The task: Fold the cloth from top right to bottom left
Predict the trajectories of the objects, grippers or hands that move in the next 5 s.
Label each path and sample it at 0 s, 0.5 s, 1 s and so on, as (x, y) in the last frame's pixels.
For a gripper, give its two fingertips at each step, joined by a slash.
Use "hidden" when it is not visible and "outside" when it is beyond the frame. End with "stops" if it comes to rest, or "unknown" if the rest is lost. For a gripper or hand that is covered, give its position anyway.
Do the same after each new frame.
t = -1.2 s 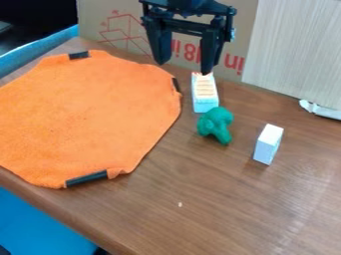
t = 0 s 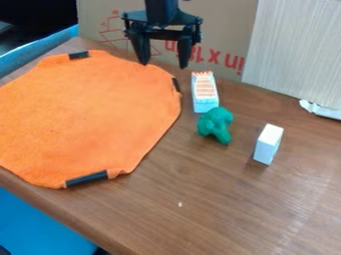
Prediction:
orange cloth with black tabs: (82, 116) (82, 116) (82, 116) (82, 116) (82, 116) (82, 116) (82, 116) (83, 115) (80, 118) (68, 119) (56, 120)
black robot gripper: (144, 65)/(183, 69) (142, 72)/(179, 72) (140, 78)/(176, 74) (140, 84)/(174, 80) (142, 89)/(176, 87) (148, 92)/(180, 91) (153, 93)/(185, 91) (164, 96)/(178, 95) (160, 90)/(169, 89) (117, 79)/(126, 79) (74, 68)/(83, 68)

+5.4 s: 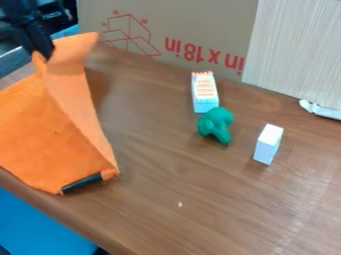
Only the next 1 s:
orange cloth with black tabs: (46, 120) (35, 112) (26, 109)
black robot gripper: (39, 60)/(48, 60) (7, 59)/(8, 58) outside

